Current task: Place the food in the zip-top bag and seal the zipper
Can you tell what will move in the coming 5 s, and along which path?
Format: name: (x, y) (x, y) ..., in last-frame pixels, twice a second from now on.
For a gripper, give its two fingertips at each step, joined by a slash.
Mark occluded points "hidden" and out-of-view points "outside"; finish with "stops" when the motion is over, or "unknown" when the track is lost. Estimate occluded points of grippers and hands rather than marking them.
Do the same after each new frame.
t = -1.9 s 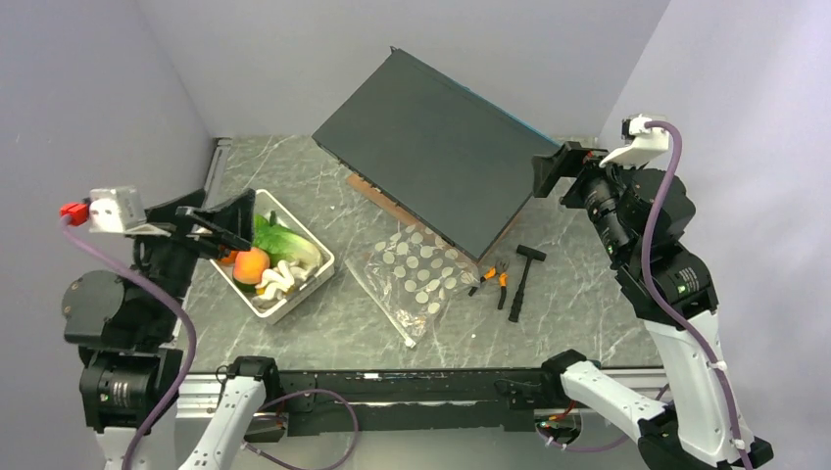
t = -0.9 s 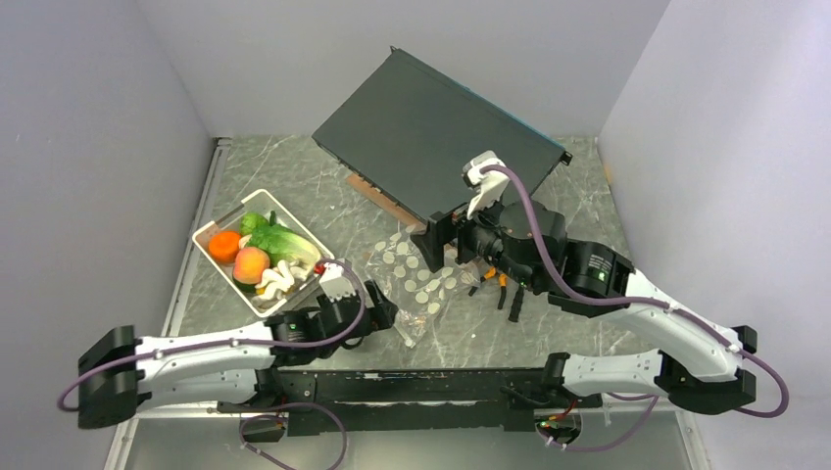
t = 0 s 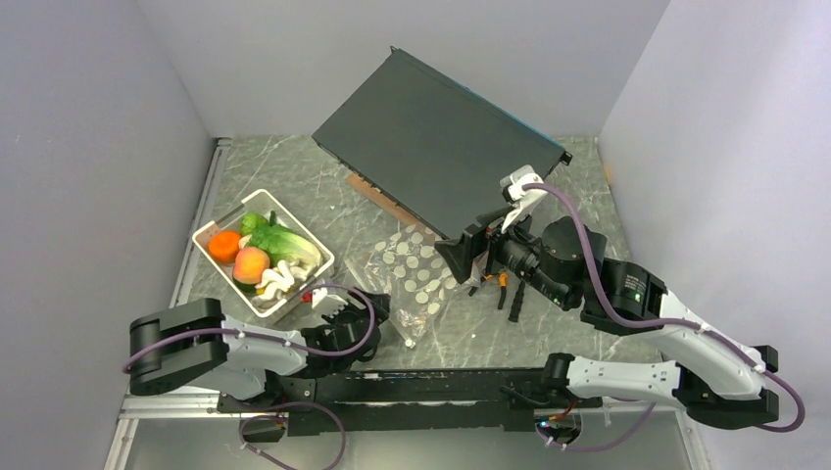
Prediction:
clear dotted zip-top bag: (412, 280) (409, 280) (408, 277) (411, 295) (412, 303) (412, 303) (407, 298) stops
robot's left gripper: (370, 308)/(387, 294) (378, 292)/(378, 292) (385, 268)/(385, 268) (377, 297)/(377, 297) (377, 295)/(377, 295) (385, 293)/(385, 293) (368, 301)/(389, 284) (351, 308)/(371, 293) (374, 293)/(376, 292) stops
robot's right gripper: (437, 241)/(476, 217) (437, 243)/(478, 221) (405, 287)/(443, 258) (384, 306)/(414, 283) (383, 316)/(409, 298) (377, 319)/(398, 304) (390, 308)/(390, 308) (393, 298)/(393, 298) (393, 298)/(399, 295) (387, 282)/(405, 273) (396, 271)/(396, 271)

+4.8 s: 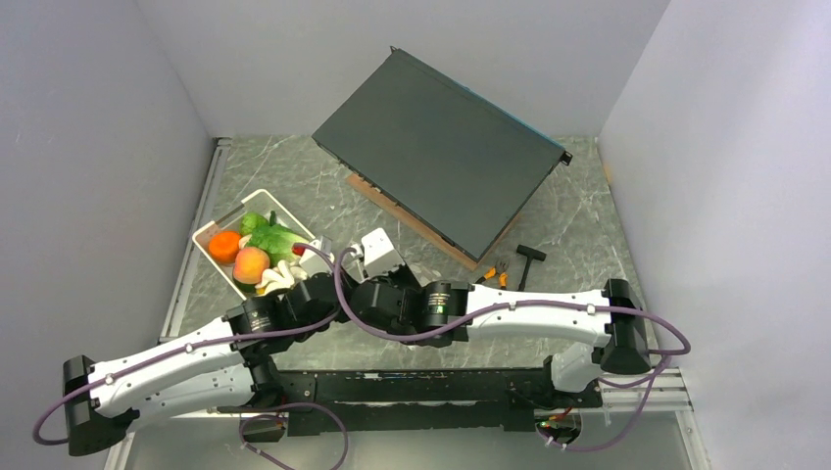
peach: (252, 265) (252, 265) (252, 265) (252, 265) hidden (252, 265) (251, 266) (250, 268) (249, 270) (271, 263) (308, 260)
robot's left gripper: (376, 294)/(376, 294) (373, 296)/(373, 296) (361, 301)/(387, 296) (325, 280)/(360, 276) (245, 261)/(289, 250) (215, 266)/(257, 253) (224, 264)/(263, 252) (233, 265)/(262, 256) (237, 264)/(262, 257) (228, 247)/(254, 238) (298, 257)/(313, 254)
robot's right gripper: (392, 276)/(400, 272) (410, 267)/(411, 266) (410, 268)/(411, 268) (407, 269)/(407, 269) (407, 271)/(407, 270) (407, 273)/(407, 273) (403, 276)/(403, 276) (400, 276)/(401, 276) (398, 277)/(398, 277) (400, 276)/(400, 276) (392, 278)/(393, 277)

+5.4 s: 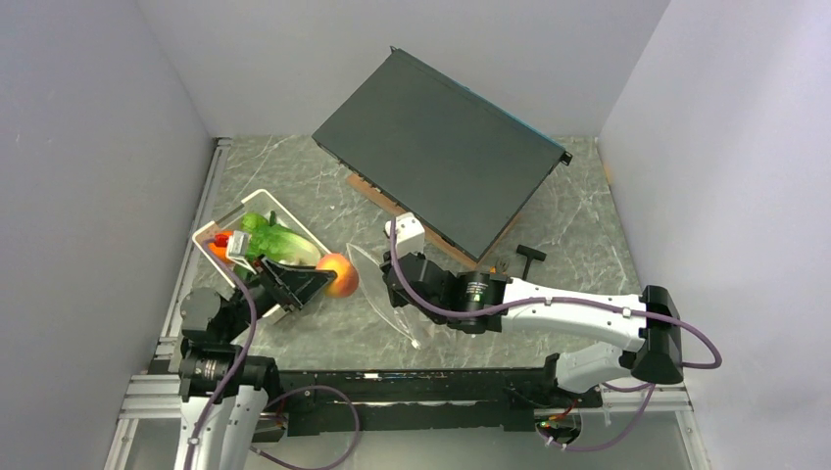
peach: (336, 275) (378, 298) (396, 296) (417, 291) (423, 290) (399, 298) stops
green lettuce head: (283, 245) (280, 247) (280, 247) (280, 247) (280, 247) (280, 247) (281, 247) (283, 248) (283, 247) (278, 242) (264, 219)
robot's left gripper: (326, 268)/(334, 271) (369, 290)/(380, 291) (381, 290)/(395, 292) (369, 278)/(392, 280) (328, 281)/(353, 279) (266, 253)/(306, 240) (256, 247)/(288, 226) (263, 257)/(289, 232) (273, 256)/(285, 244) (270, 239)/(271, 239) (249, 213)/(250, 213)

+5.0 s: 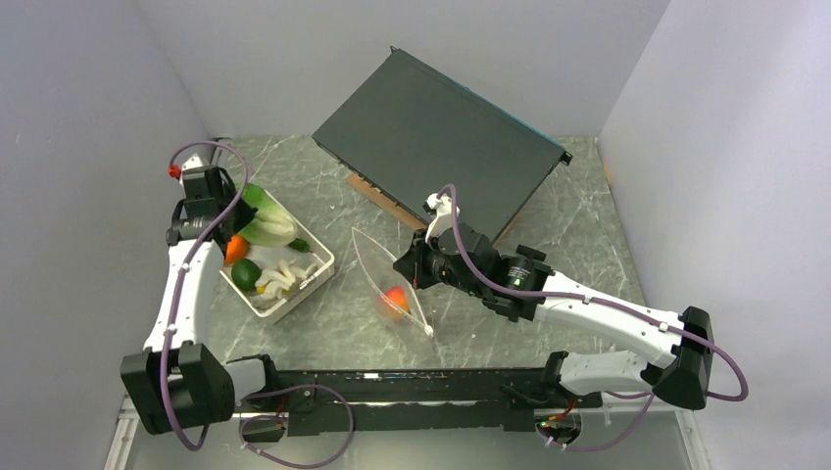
clear dotted zip-top bag: (395, 288) (393, 288) (393, 288) (394, 287) (392, 286) (388, 286) (388, 285) (387, 280) (385, 274) (382, 267) (383, 267)
green lettuce head: (264, 218) (274, 195) (341, 236) (366, 242) (368, 233) (363, 224) (361, 257) (377, 261) (378, 258) (376, 253) (379, 260)
robot's left gripper: (248, 212)/(249, 211) (266, 189)/(266, 189) (334, 238)/(334, 238) (360, 245)/(360, 245) (360, 236)/(360, 237) (354, 228)/(354, 229) (351, 270)/(351, 270) (369, 271)/(370, 271) (368, 246)/(371, 250) (369, 260)/(372, 265) (350, 230)/(376, 255)
robot's right gripper: (396, 263)/(396, 263) (394, 263)/(394, 263) (388, 265)/(388, 265) (386, 261)/(386, 261) (384, 263)/(384, 263) (382, 266)/(382, 266) (387, 262)/(387, 262) (383, 257)/(383, 257) (377, 241)/(378, 241) (367, 231)/(368, 232) (368, 227)/(368, 227)

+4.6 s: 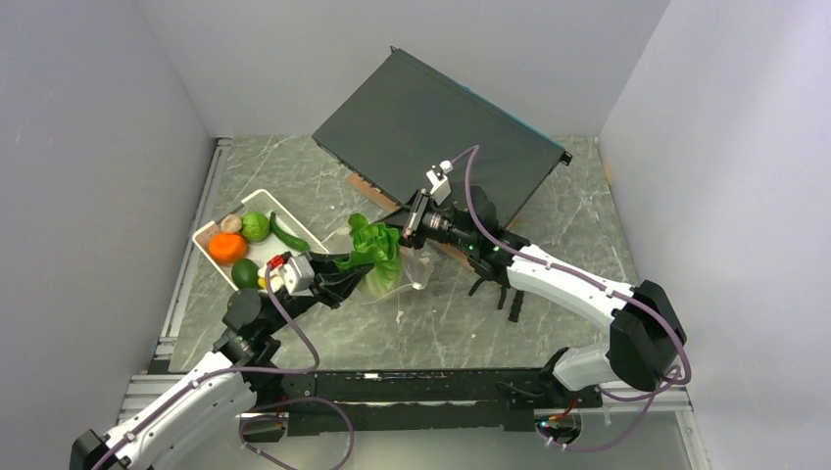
clear dotted zip-top bag: (382, 265) (383, 268) (384, 272) (383, 275) (383, 276) (375, 281) (371, 289) (370, 290) (380, 294) (391, 300) (391, 301)
peach: hidden hidden hidden hidden hidden hidden (343, 319) (345, 321) hidden (426, 300) (419, 298)
green lettuce head: (375, 252) (380, 263) (384, 273) (384, 279) (383, 281) (377, 289) (373, 295) (371, 299) (387, 303) (396, 309) (394, 310)
robot's left gripper: (366, 253)/(372, 262) (345, 233)/(372, 253) (312, 266)/(332, 270) (322, 279)/(329, 277) (333, 300)/(342, 297) (350, 298)/(350, 298) (381, 265)/(381, 265) (368, 275)/(368, 275) (358, 305)/(358, 305) (366, 274)/(366, 274) (359, 283)/(359, 283)
robot's right gripper: (367, 229)/(367, 229) (367, 231)/(368, 231) (366, 237)/(367, 237) (368, 239)/(368, 239) (369, 240)/(370, 240) (373, 245)/(373, 245) (383, 247)/(383, 247) (395, 255)/(395, 255) (400, 268)/(401, 268) (388, 262)/(389, 262) (381, 271)/(381, 271)

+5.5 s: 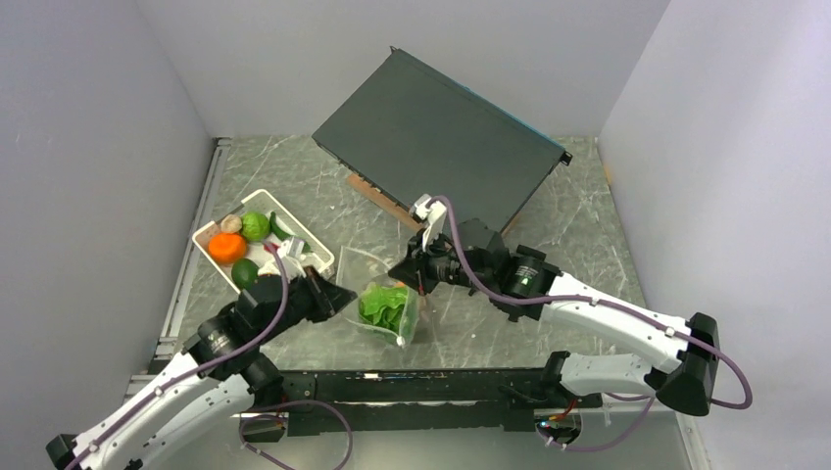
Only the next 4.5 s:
clear dotted zip-top bag: (387, 299) (392, 311) (391, 320) (387, 312) (388, 308) (387, 308) (386, 309) (386, 309) (380, 308) (379, 309)
green lettuce head: (388, 308) (391, 320) (388, 328) (389, 318) (393, 316) (393, 316) (391, 316) (391, 317) stops
robot's left gripper: (355, 294)/(355, 294) (361, 307)/(361, 307) (348, 303)/(364, 299) (308, 267)/(345, 269) (221, 226)/(263, 213) (213, 228)/(248, 210) (208, 223)/(237, 206) (214, 228)/(237, 212) (224, 229)/(239, 219) (228, 215)/(244, 207)
robot's right gripper: (390, 271)/(390, 271) (378, 303)/(378, 303) (377, 292)/(377, 292) (384, 280)/(385, 280) (388, 278)/(389, 278) (388, 278)/(388, 278) (384, 280)/(385, 280) (385, 281)/(385, 281) (377, 277)/(377, 277) (378, 278)/(378, 278)

